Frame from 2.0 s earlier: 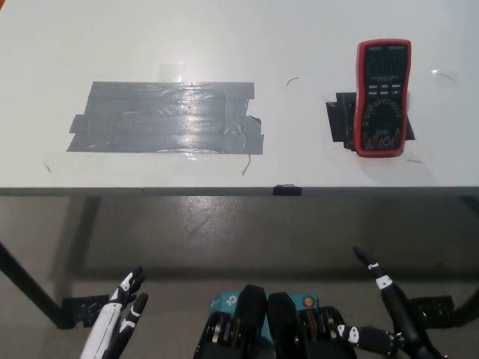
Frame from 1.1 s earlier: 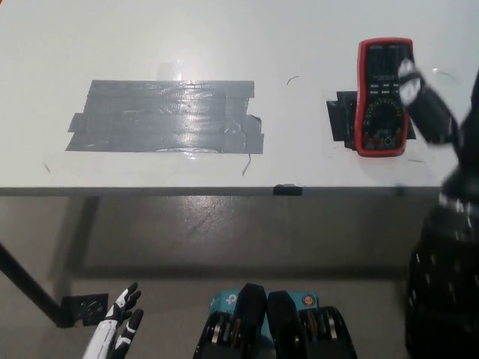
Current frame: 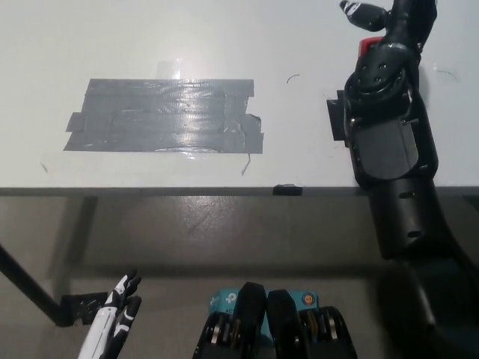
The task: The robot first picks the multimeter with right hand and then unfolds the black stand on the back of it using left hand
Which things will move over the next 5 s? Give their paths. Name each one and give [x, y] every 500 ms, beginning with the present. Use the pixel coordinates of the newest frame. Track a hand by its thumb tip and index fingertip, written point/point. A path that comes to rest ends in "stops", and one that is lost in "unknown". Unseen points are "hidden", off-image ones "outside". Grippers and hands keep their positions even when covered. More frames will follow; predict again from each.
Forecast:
red multimeter: [382, 98] [382, 98] [382, 98] [382, 98] [384, 96] [383, 96] [382, 96] [379, 96] [368, 97] [356, 72] [349, 77]
left hand: [137, 298]/[134, 271] [136, 292]/[135, 265] [137, 287]/[136, 258] [136, 286]/[136, 257] [136, 282]/[135, 252] [136, 278]/[136, 247] [135, 274]/[135, 242] [135, 267]/[135, 234] [135, 261]/[134, 227] [134, 256]/[135, 222] [138, 251]/[139, 212]
right hand: [343, 3]/[415, 0] [352, 46]/[421, 0] [348, 53]/[415, 0] [348, 59]/[412, 11] [353, 55]/[415, 13] [354, 52]/[415, 17] [354, 49]/[414, 18] [347, 50]/[395, 27] [355, 42]/[390, 38] [367, 14]/[393, 21] [385, 21]/[409, 36]

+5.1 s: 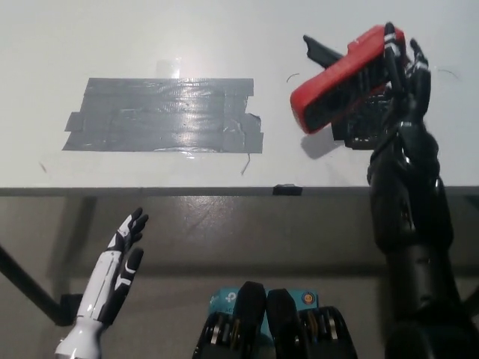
red multimeter: [347, 79] [341, 116] [335, 125] [319, 147] [336, 172] [348, 176] [366, 192] [380, 191] [384, 171] [384, 170] [380, 178]
left hand: [138, 250]/[140, 209] [153, 215]/[162, 145] [162, 189]/[178, 87] [169, 229]/[192, 57] [191, 311]/[213, 60] [171, 358]/[209, 95] [192, 358]/[212, 113] [192, 358]/[221, 134] [178, 351]/[208, 150] [164, 328]/[139, 65] [195, 358]/[196, 83]
right hand: [389, 25]/[412, 41] [396, 70]/[404, 91] [400, 67]/[389, 81] [387, 50]/[328, 26] [409, 57]/[323, 15] [425, 57]/[334, 14] [456, 63]/[352, 15] [475, 57]/[371, 23] [478, 40]/[372, 0] [478, 39]/[371, 0] [473, 43]/[364, 1]

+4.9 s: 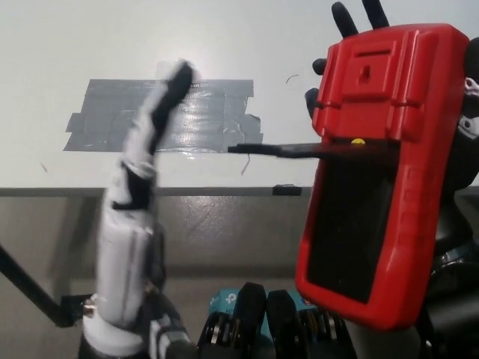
red multimeter: [382, 175] [372, 187] [372, 191] [374, 187] [378, 181] [386, 172] [388, 160] [391, 145] [402, 124] [422, 61] [409, 74]
left hand: [191, 358]/[185, 67] [210, 358]/[242, 145] [207, 358]/[246, 167] [206, 358]/[250, 169] [188, 358]/[153, 137] [162, 358]/[113, 154] [250, 358]/[283, 222] [264, 358]/[296, 223] [253, 358]/[278, 208] [215, 358]/[224, 195] [224, 358]/[227, 178]
right hand: [475, 40]/[367, 0] [465, 51]/[352, 4] [463, 54]/[347, 1] [468, 47]/[352, 0] [473, 42]/[360, 0] [478, 32]/[371, 0] [478, 21]/[373, 0] [478, 10]/[375, 0] [478, 1]/[395, 0] [478, 0]/[445, 0] [445, 5]/[451, 18]

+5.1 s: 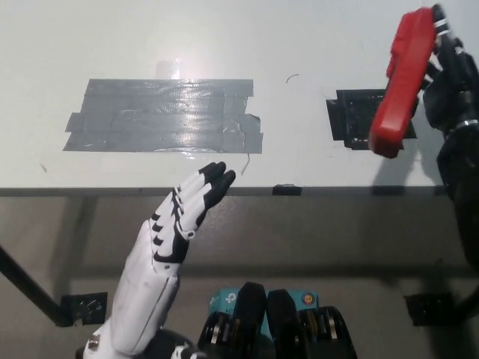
red multimeter: [404, 81] [389, 86] [400, 77] [411, 83] [393, 78] [366, 82] [359, 87] stops
left hand: [228, 358]/[231, 175] [222, 341]/[215, 172] [208, 330]/[203, 171] [199, 329]/[190, 170] [195, 343]/[183, 186] [195, 352]/[179, 196] [194, 347]/[176, 190] [198, 317]/[181, 174] [192, 291]/[174, 183] [177, 284]/[158, 214] [164, 292]/[147, 237]
right hand: [436, 7]/[449, 22] [391, 20]/[418, 24] [385, 15]/[423, 7] [387, 29]/[422, 13] [365, 24]/[401, 8] [342, 47]/[376, 12] [343, 42]/[373, 7] [340, 35]/[373, 0] [326, 141]/[357, 89] [320, 273]/[349, 209] [345, 267]/[388, 206]

